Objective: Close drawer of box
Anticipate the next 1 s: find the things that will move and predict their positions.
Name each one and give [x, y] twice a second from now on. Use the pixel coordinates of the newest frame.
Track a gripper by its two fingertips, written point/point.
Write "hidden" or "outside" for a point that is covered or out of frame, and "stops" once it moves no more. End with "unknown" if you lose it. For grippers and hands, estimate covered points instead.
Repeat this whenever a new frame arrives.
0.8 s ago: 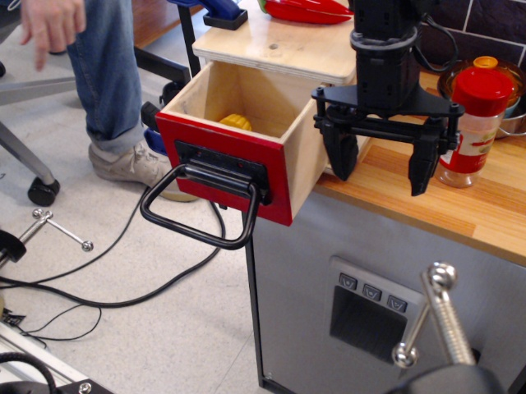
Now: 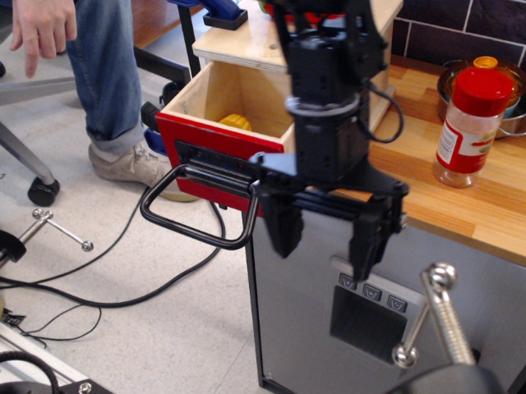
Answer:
black robot gripper: [284, 256]/[360, 280] [212, 234]/[274, 263] [184, 194]/[239, 222]

